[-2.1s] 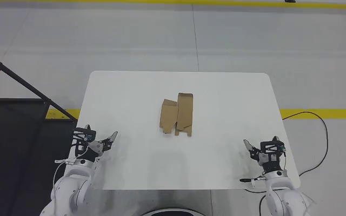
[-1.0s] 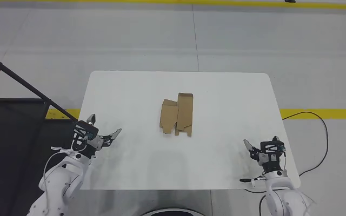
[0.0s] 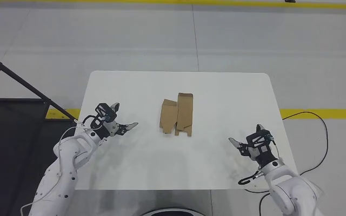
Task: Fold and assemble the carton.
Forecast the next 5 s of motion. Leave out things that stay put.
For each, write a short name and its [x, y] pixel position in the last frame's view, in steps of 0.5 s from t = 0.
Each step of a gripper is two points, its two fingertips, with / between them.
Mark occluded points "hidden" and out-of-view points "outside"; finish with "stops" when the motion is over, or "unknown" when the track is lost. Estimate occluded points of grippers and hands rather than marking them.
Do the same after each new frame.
robot's left gripper: [116, 103]/[138, 125] [124, 97]/[146, 121] [128, 95]/[147, 121] [140, 96]/[152, 121] [144, 95]/[149, 118] [149, 95]/[151, 116] [157, 97]/[155, 116] [164, 100]/[160, 118] [169, 106]/[167, 116] [170, 111]/[170, 112] [167, 115]/[167, 115]
robot's right gripper: [228, 140]/[260, 125] [224, 139]/[256, 124] [221, 138]/[251, 121] [218, 138]/[247, 119] [215, 138]/[243, 118] [214, 134]/[241, 115] [214, 132]/[237, 112] [215, 132]/[238, 111] [215, 132]/[238, 111] [213, 133]/[234, 112] [210, 133]/[230, 113]

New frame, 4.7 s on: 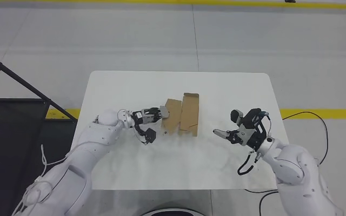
brown cardboard carton: [181, 115] [181, 119] [179, 129] [177, 129] [177, 127] [176, 128] [176, 129] [173, 125] [174, 127] [177, 130] [178, 130]
robot's left gripper: [169, 112]/[169, 113] [167, 118]/[167, 118] [164, 129]/[164, 129] [161, 129]/[161, 129] [162, 127]/[162, 127] [160, 131]/[160, 130] [161, 131]/[161, 130] [157, 131]/[157, 130] [158, 133]/[158, 133] [161, 134]/[161, 134] [161, 134]/[161, 134]
robot's right gripper: [213, 132]/[233, 112] [206, 133]/[221, 114] [201, 135]/[214, 117] [198, 145]/[205, 124] [197, 144]/[205, 124] [200, 142]/[204, 125] [200, 142]/[203, 125] [194, 146]/[200, 127] [191, 148]/[197, 127] [190, 144]/[195, 127] [188, 139]/[190, 131]

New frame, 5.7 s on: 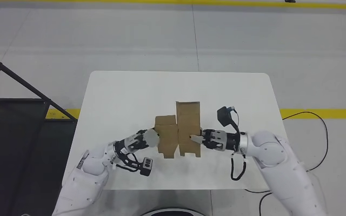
brown cardboard carton: [179, 131] [178, 140] [176, 142] [175, 144] [176, 144] [176, 144] [178, 145] stops
robot's left gripper: [157, 138]/[159, 127] [138, 137]/[151, 123] [139, 136]/[154, 124] [137, 115]/[158, 117] [129, 113]/[155, 118] [130, 108]/[158, 120] [135, 103]/[161, 135] [132, 97]/[157, 133] [143, 96]/[158, 137] [151, 103]/[157, 142] [159, 108]/[162, 147]
robot's right gripper: [189, 136]/[190, 136] [189, 144]/[189, 144] [188, 145]/[188, 145] [187, 147]/[187, 147] [187, 147]/[187, 147] [187, 147]/[187, 146] [190, 149]/[190, 149] [191, 150]/[191, 149] [189, 151]/[189, 151] stops

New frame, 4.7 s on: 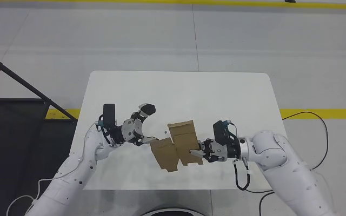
brown cardboard carton: [177, 147] [177, 147] [176, 147] [176, 148] [176, 148] [176, 149] [176, 149] [176, 143] [175, 140] stops
robot's left gripper: [151, 103]/[157, 142] [162, 110]/[163, 147] [167, 116]/[164, 148] [170, 121]/[167, 143] [172, 126]/[171, 140] [174, 130]/[173, 137] [173, 132]/[173, 133] [168, 126]/[168, 127] stops
robot's right gripper: [189, 151]/[189, 151] [187, 152]/[187, 151] [188, 152]/[188, 151] [188, 153]/[188, 152] [188, 153]/[188, 153] [188, 153]/[188, 153] [188, 154]/[188, 152] [199, 166]/[197, 134] [195, 164]/[202, 128] [183, 162]/[200, 128] [181, 162]/[199, 128]

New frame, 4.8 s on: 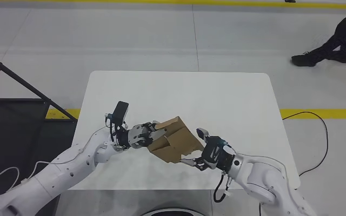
brown cardboard carton: [175, 141] [172, 138] [170, 129] [170, 120] [171, 116] [174, 113] [176, 114] [177, 114] [178, 117] [181, 123] [184, 127]
robot's left gripper: [166, 128]/[166, 129] [161, 125]/[161, 125] [156, 118]/[156, 119] [155, 110]/[155, 111] [156, 102]/[156, 102] [163, 101]/[163, 102] [166, 103]/[166, 103] [165, 104]/[166, 104] [166, 109]/[166, 109] [167, 115]/[168, 116] [168, 121]/[168, 122]
robot's right gripper: [180, 163]/[198, 129] [188, 160]/[204, 127] [191, 151]/[213, 121] [187, 151]/[213, 124] [184, 147]/[216, 123] [168, 145]/[200, 123] [162, 143]/[194, 123] [166, 138]/[200, 121] [171, 138]/[207, 121] [173, 140]/[207, 120] [176, 140]/[210, 118]

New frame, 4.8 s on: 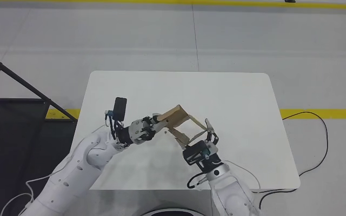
brown cardboard carton: [183, 126] [185, 129] [183, 130] [181, 132] [180, 135] [180, 138] [178, 136] [176, 128] [168, 122] [168, 123] [170, 126]
robot's left gripper: [168, 119]/[168, 120] [169, 125]/[169, 126] [170, 127]/[170, 128] [169, 124]/[169, 125] [169, 123]/[169, 124] [171, 127]/[171, 127] [163, 120]/[163, 121] [160, 109]/[160, 109] [151, 99]/[150, 99] [152, 99]/[152, 99] [157, 104]/[157, 104]
robot's right gripper: [175, 140]/[209, 119] [179, 140]/[213, 118] [182, 140]/[216, 118] [177, 153]/[204, 124] [190, 175]/[207, 134] [204, 171]/[215, 130] [210, 155]/[224, 121] [205, 153]/[221, 121] [195, 141]/[217, 115] [183, 145]/[213, 118] [179, 145]/[213, 118]

